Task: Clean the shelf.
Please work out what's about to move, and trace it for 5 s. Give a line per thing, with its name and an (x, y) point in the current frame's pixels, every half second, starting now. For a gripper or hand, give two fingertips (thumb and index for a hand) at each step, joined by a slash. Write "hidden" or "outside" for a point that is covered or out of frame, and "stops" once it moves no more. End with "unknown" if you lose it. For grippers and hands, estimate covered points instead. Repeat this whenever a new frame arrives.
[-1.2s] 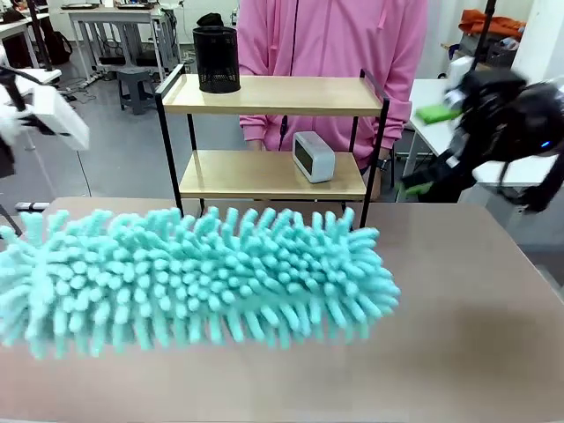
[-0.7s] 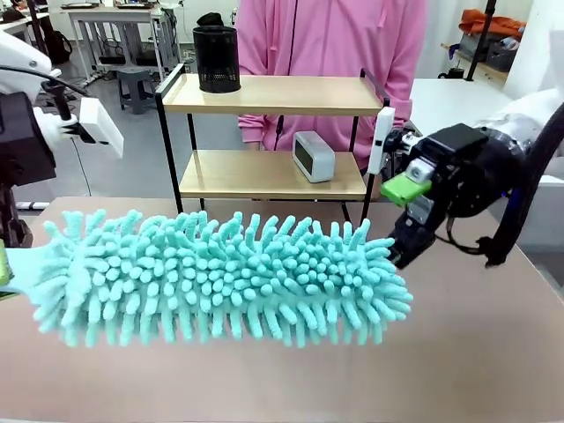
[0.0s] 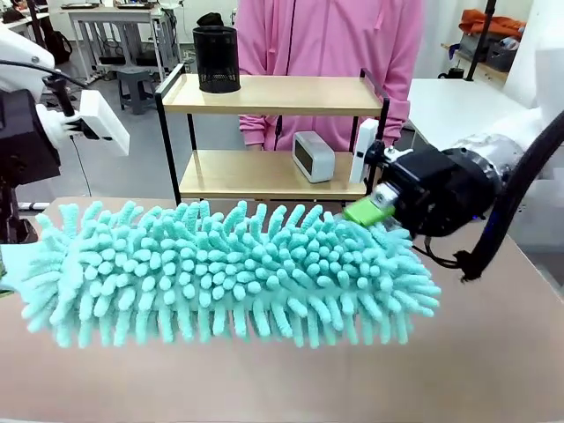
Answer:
turquoise microfiber duster: (194, 273) (202, 267) (211, 261) (216, 257) (216, 257) (217, 258) (220, 260) (225, 262) hidden hidden (529, 149)
robot's left gripper: outside (6, 282)/(16, 290) (24, 272)/(33, 281) (30, 272)/(38, 281) (32, 264)/(40, 273) (35, 264)/(43, 273) (28, 236)/(52, 265) (1, 149)/(44, 210) outside (7, 117)/(30, 173) outside/(19, 167)
robot's right gripper: (330, 275)/(344, 213) (321, 260)/(337, 195) (323, 268)/(340, 203) (320, 256)/(322, 247) (326, 266)/(328, 260) (327, 272)/(329, 261) (327, 275)/(330, 264) (349, 262)/(351, 251) (464, 120)/(473, 105) outside outside

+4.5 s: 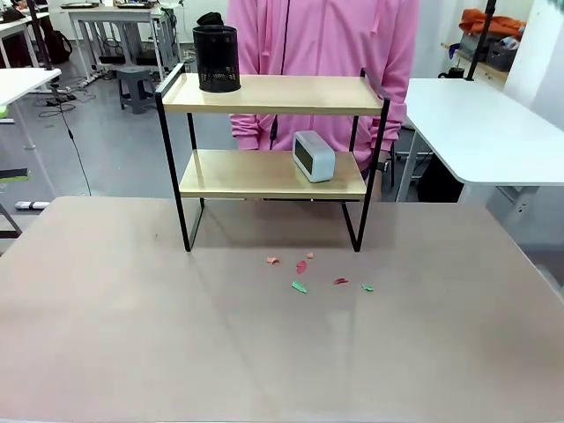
turquoise microfiber duster: hidden (529, 149) (525, 152) (521, 152) (518, 150) (516, 146) (466, 110) (386, 54) (353, 33) (358, 33) (367, 32)
human hand on the right: outside (375, 183)/(372, 192) (445, 146)/(426, 168) (482, 130)/(460, 148) (476, 132)/(460, 142) (471, 128)/(458, 139) (433, 110)/(422, 117) (375, 83)/(364, 82) (349, 74)/(338, 72) (351, 76)/(340, 74) (357, 76)/(345, 73)
robot's left gripper: (7, 117)/(30, 173) outside/(19, 167) outside/(19, 167) outside/(19, 167) outside/(19, 167) outside/(19, 167) outside/(19, 167) (33, 129)/(54, 185) (62, 139)/(77, 194) stops
robot's right gripper: outside outside outside outside outside outside (552, 177)/outside (440, 225)/(438, 161) (418, 233)/(413, 173) stops

